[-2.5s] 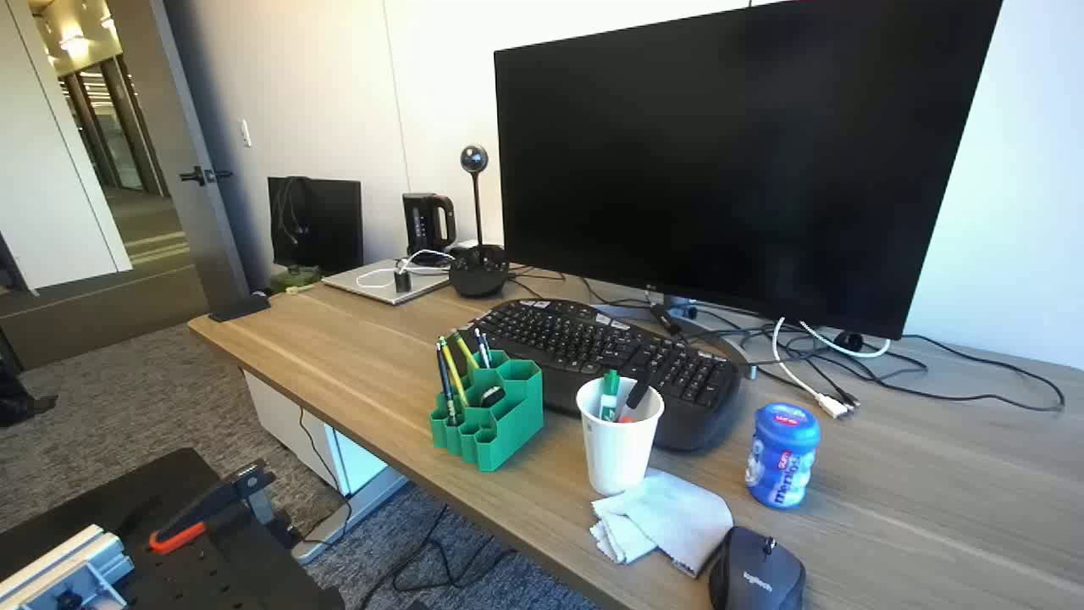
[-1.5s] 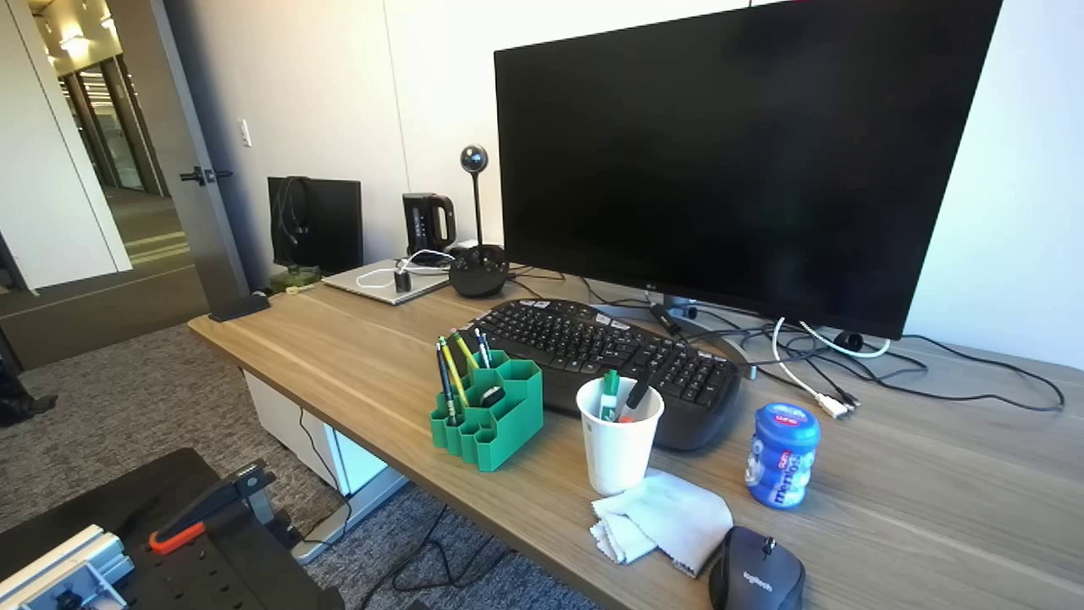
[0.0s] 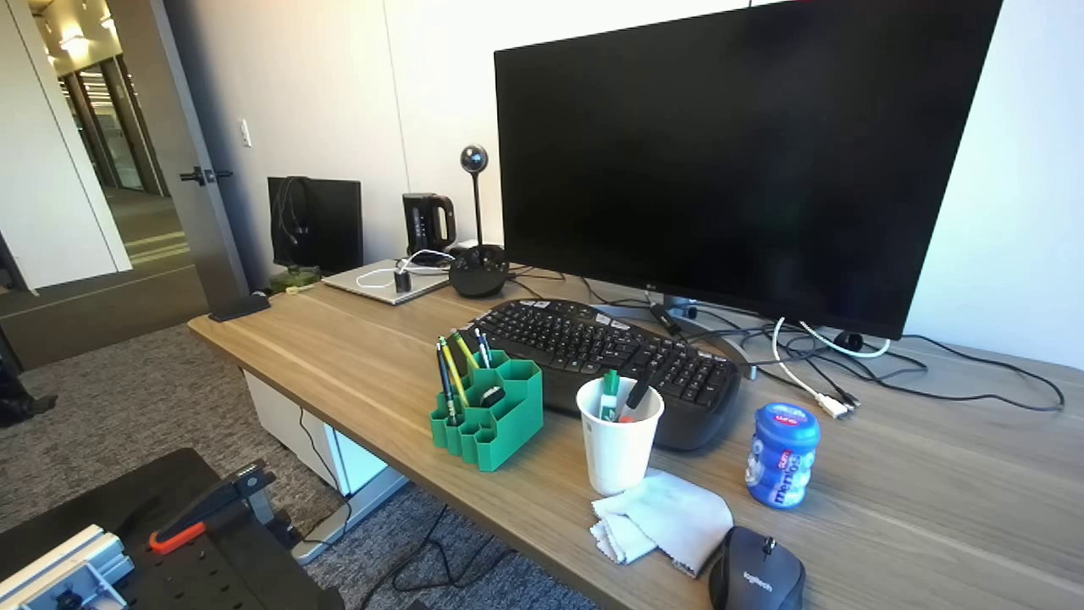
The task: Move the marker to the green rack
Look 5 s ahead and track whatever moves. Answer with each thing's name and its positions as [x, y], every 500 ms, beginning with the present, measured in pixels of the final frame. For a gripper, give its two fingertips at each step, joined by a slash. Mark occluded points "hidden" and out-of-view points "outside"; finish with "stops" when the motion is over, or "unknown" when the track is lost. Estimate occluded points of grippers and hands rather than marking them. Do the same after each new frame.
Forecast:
gripper: outside outside outside/[362, 33] [214, 13]/[206, 46] [153, 11]/[138, 32] [153, 11]/[137, 32] [153, 11]/[137, 32] [153, 11]/[137, 32] [153, 11]/[137, 32] [236, 43]/[199, 55] [361, 110]/[305, 107]

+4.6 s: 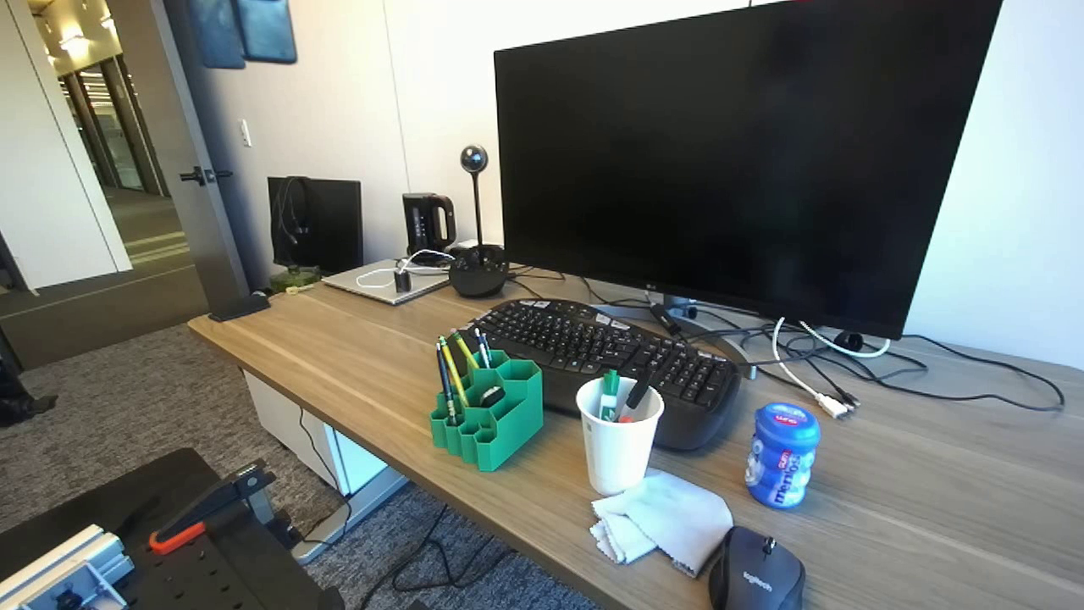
gripper: [275, 62]/[231, 69] [372, 117]/[315, 113] [399, 170]/[343, 155] [418, 208]/[363, 186] [418, 202]/[364, 182] [419, 205]/[364, 184] [452, 282]/[395, 250] [493, 362]/[434, 321] [517, 373]/[455, 330] [533, 368]/[470, 326] [531, 371]/[468, 328]

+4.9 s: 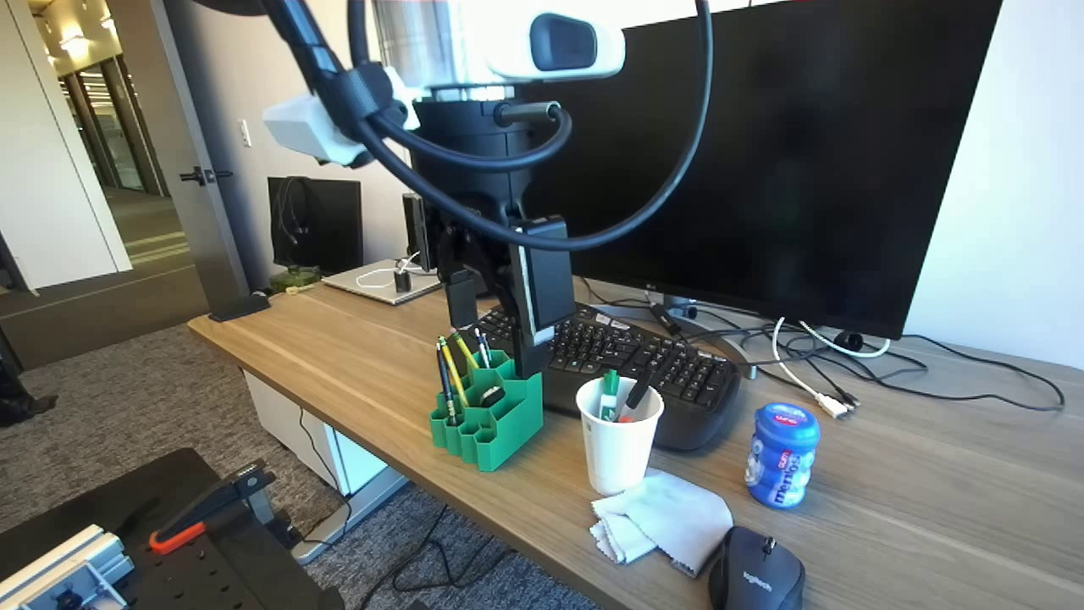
gripper: [531, 371]/[468, 328] [530, 372]/[468, 328] [532, 361]/[475, 320] [553, 353]/[504, 315] [596, 346]/[550, 313] [599, 362]/[554, 331] [598, 366]/[553, 334] [618, 360]/[575, 329] [612, 355]/[574, 321] [615, 356]/[571, 325] [610, 363]/[566, 333]

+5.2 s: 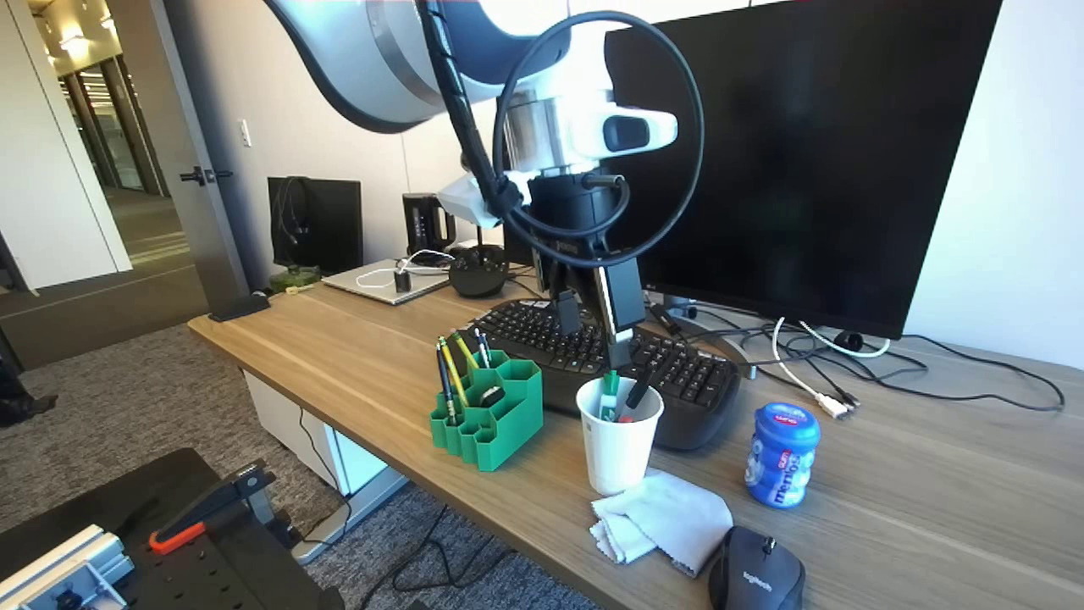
gripper: [618, 364]/[573, 334] [640, 357]/[598, 327] [650, 362]/[613, 333] [644, 351]/[604, 324] [641, 347]/[585, 319] [644, 350]/[583, 321] [640, 356]/[580, 327] [642, 360]/[583, 332] [653, 365]/[596, 335] [673, 363]/[616, 334] [673, 385]/[618, 352]

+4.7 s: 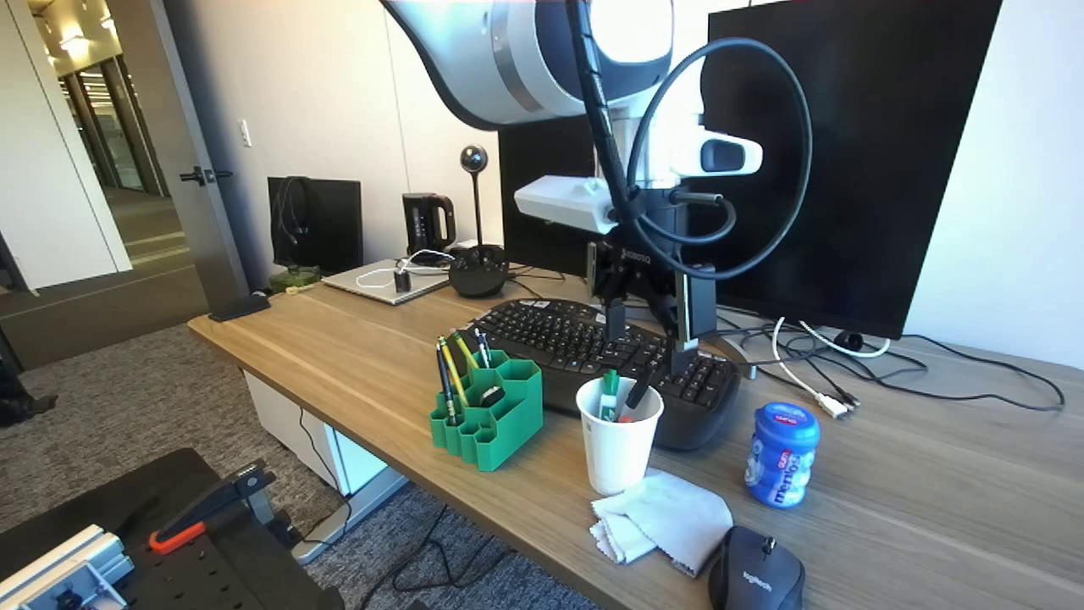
grey marker with black cap: [627, 413] [627, 413] [627, 413] [628, 413] [630, 413] [632, 414] [634, 416] [636, 419] [637, 419] [638, 407] [639, 383]
gripper: [675, 371]/[618, 340] [671, 393]/[617, 360] [670, 404]/[619, 370] [672, 407]/[624, 373] [672, 411]/[625, 376] [672, 411]/[625, 377] [666, 409]/[633, 384] [655, 399]/[647, 392] [655, 399]/[647, 392] [659, 389]/[651, 383] [667, 362]/[659, 356]

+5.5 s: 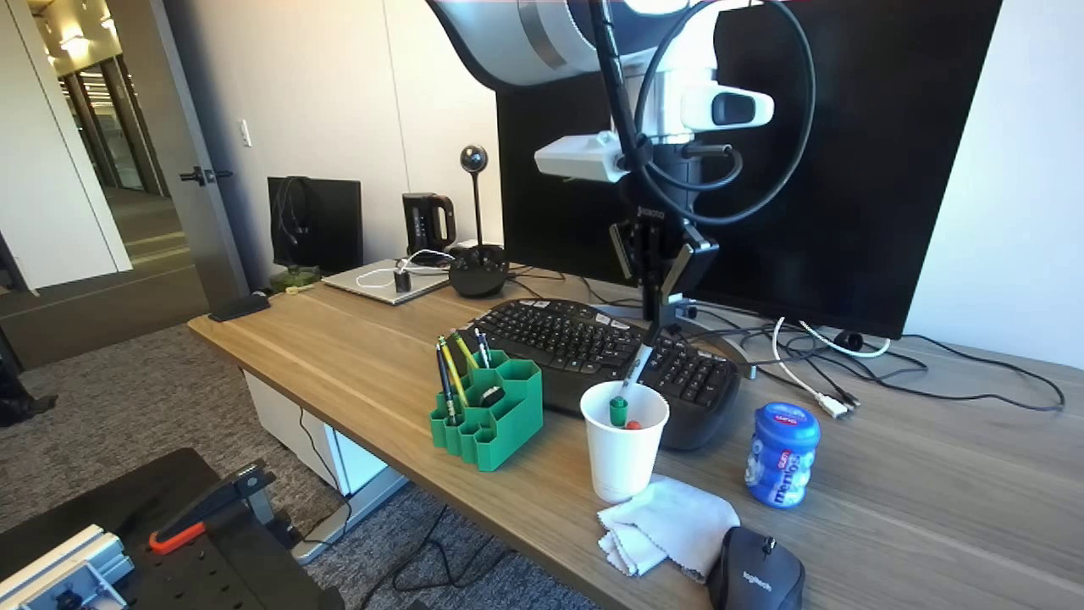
grey marker with black cap: [640, 361] [626, 326] [594, 312] [567, 311] [543, 315] [522, 314] [514, 310] [525, 309] [538, 316] [548, 331] [550, 337]
gripper: [665, 325]/[655, 320] [651, 286]/[641, 282] [619, 271]/[609, 267] [588, 274]/[579, 270] [561, 279]/[552, 275] [544, 286]/[535, 281] [535, 279]/[527, 274] [547, 278]/[538, 273] [552, 285]/[543, 280] [565, 304]/[555, 299] [568, 310]/[554, 304]

